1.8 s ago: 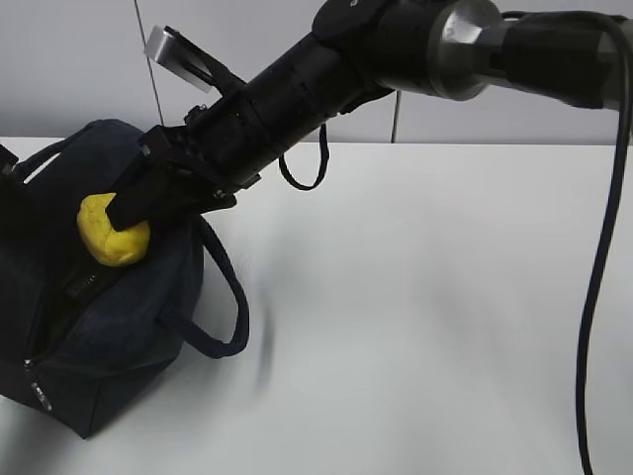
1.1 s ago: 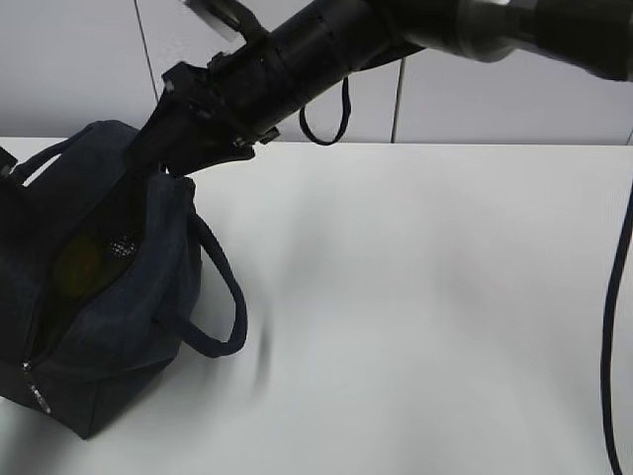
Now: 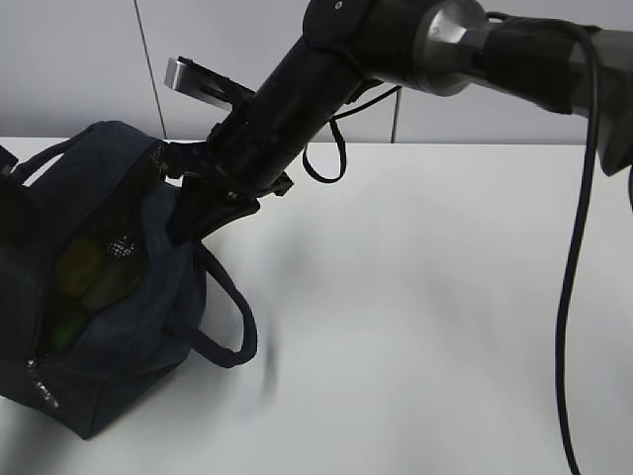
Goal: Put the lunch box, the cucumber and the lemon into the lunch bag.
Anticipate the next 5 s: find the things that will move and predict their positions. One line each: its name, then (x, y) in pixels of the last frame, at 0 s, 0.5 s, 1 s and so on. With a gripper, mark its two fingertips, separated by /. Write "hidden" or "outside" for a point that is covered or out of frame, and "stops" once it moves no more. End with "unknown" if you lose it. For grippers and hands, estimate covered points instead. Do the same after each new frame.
yellow lemon: (82, 265) hidden (168, 243) (182, 239) hidden hidden hidden hidden hidden hidden hidden
dark blue lunch bag: (97, 279) (121, 268) (158, 249) (193, 236) (227, 235) (256, 232) stops
green cucumber: (67, 325) hidden hidden hidden hidden hidden (245, 263) (252, 262) stops
robot's left gripper: (48, 231)/(57, 231) (64, 226)/(73, 226) (108, 212)/(116, 209) (158, 208)/(163, 207) (158, 207)/(162, 206) (157, 206)/(162, 205) (157, 207)/(161, 206) (151, 208)/(156, 208) (104, 120)/(109, 121) (86, 86)/(92, 87) (85, 84)/(91, 84)
robot's right gripper: (180, 231)/(189, 232) (203, 194)/(205, 194) (243, 162)/(244, 162) (267, 139)/(268, 139) (320, 163)/(321, 163) (347, 156)/(348, 156) (332, 157)/(334, 156) (307, 152)/(335, 145) outside outside outside

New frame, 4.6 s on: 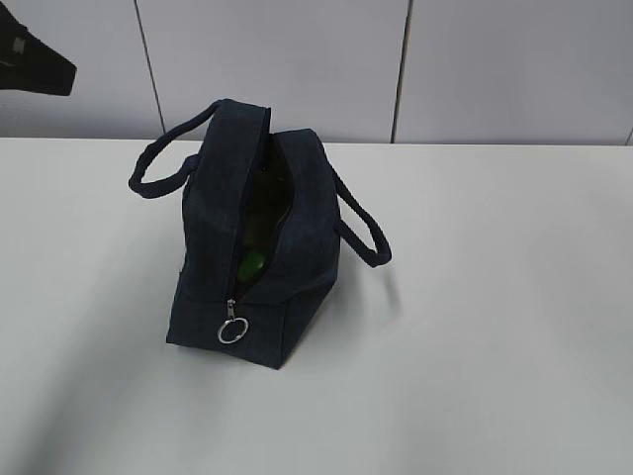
robot's left gripper: (85, 84)/(91, 84) (85, 84)/(91, 84) (50, 40)/(55, 41) outside outside outside outside outside outside outside outside
robot's right gripper: outside outside (466, 49)/(502, 42) (427, 76)/(458, 81) (330, 264)/(357, 251) (238, 335)/(277, 314) (221, 345)/(262, 337) (202, 334)/(244, 337) (221, 331)/(262, 335) (213, 317)/(253, 321) (228, 322)/(243, 324)

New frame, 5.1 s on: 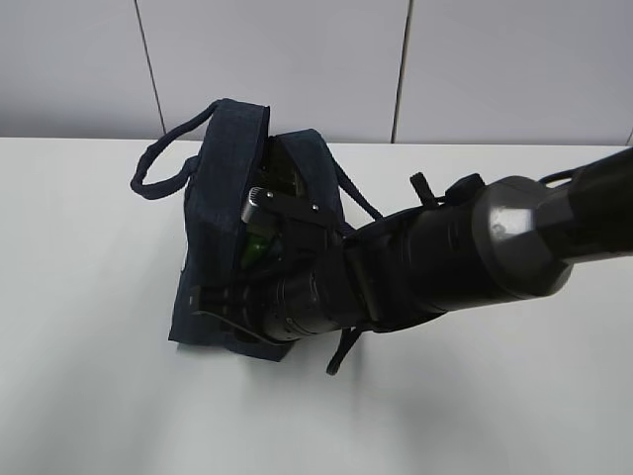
dark blue lunch bag: (257, 231) (258, 229) (259, 228) (260, 229) (258, 233) (257, 237) (258, 237) (257, 237) (255, 239) (261, 257) (259, 257)
robot's left gripper: outside outside outside outside outside outside outside (32, 209)/(37, 210) (165, 237)/(182, 239) (189, 244)/(215, 250) (196, 252)/(219, 257)
robot's right gripper: (230, 322)/(240, 324) (228, 322)/(228, 322) (253, 340)/(253, 340) (239, 318)/(239, 318) (235, 287)/(235, 287) (246, 257)/(246, 257) (258, 234)/(258, 234) (249, 208)/(249, 208) (245, 209)/(245, 209) (240, 205)/(240, 205) (220, 223)/(220, 223)

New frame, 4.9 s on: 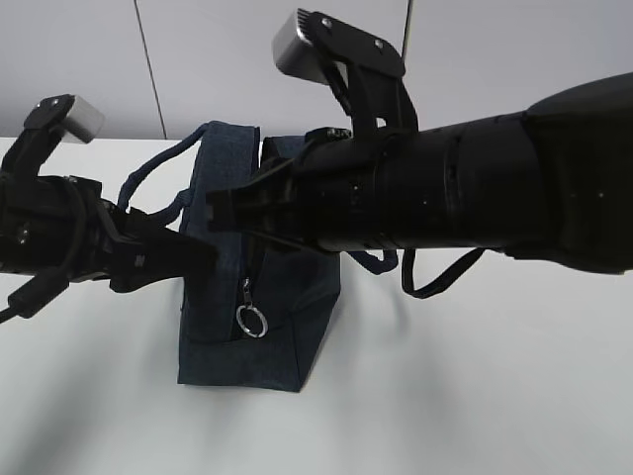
robot's right gripper: (224, 215)/(224, 215) (210, 317)/(236, 289) (265, 367)/(289, 329) (249, 366)/(283, 331) (240, 348)/(276, 316) (230, 346)/(264, 315) (229, 356)/(253, 334) (229, 330)/(247, 314) (234, 336)/(251, 321) (239, 335)/(247, 329) (247, 329)/(247, 329)

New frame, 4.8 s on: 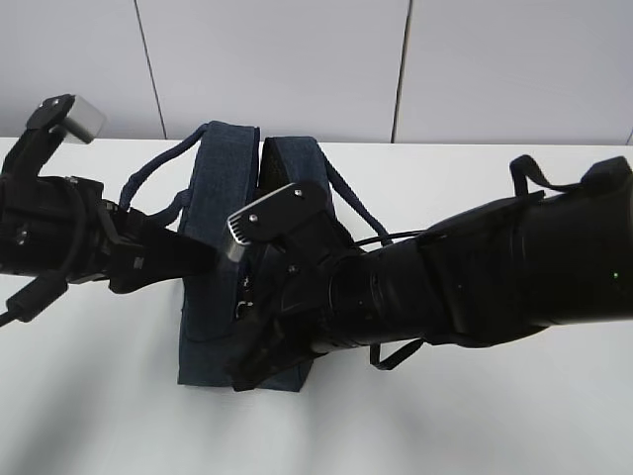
dark blue lunch bag: (259, 257) (256, 257) (253, 260) (249, 268) (249, 271) (250, 273) (252, 273) (255, 273) (260, 268) (268, 263) (268, 263)
robot's left gripper: (201, 253)/(220, 259) (201, 254)/(220, 259) (201, 254)/(220, 259) (202, 254)/(221, 259) (202, 254)/(221, 259) (204, 255)/(223, 261) (204, 260)/(222, 266) (207, 261)/(224, 268) (207, 262)/(224, 269) (218, 269)/(226, 273) (211, 257)/(226, 262)
robot's right gripper: (241, 334)/(246, 330) (245, 313)/(245, 313) (233, 304)/(233, 304) (231, 349)/(231, 349) (228, 348)/(228, 348) (234, 298)/(234, 298) (243, 259)/(243, 259) (251, 228)/(251, 228) (268, 197)/(268, 197) stops

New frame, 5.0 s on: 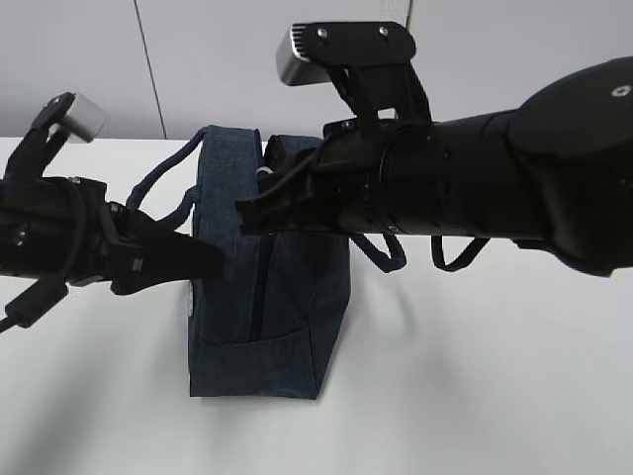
dark blue lunch bag: (268, 263) (273, 262) (275, 269) (276, 283) (274, 290) (269, 296) (266, 299) stops
robot's left gripper: (211, 257)/(226, 261) (239, 289)/(250, 293) (249, 297)/(249, 297) (253, 319)/(253, 319) (248, 335)/(249, 335) (243, 347)/(243, 347) (239, 355)/(239, 355) (239, 356)/(240, 356) (233, 381)/(233, 381) (232, 384)/(232, 384) (236, 379)/(237, 380)
robot's right gripper: (270, 194)/(270, 194) (270, 194)/(270, 194) (264, 178)/(264, 178) (264, 174)/(264, 174) (260, 164)/(260, 164) (238, 149)/(238, 149) (230, 125)/(230, 125) (220, 116)/(220, 116) (220, 112)/(220, 112) (236, 110)/(236, 110) (229, 116)/(229, 116)

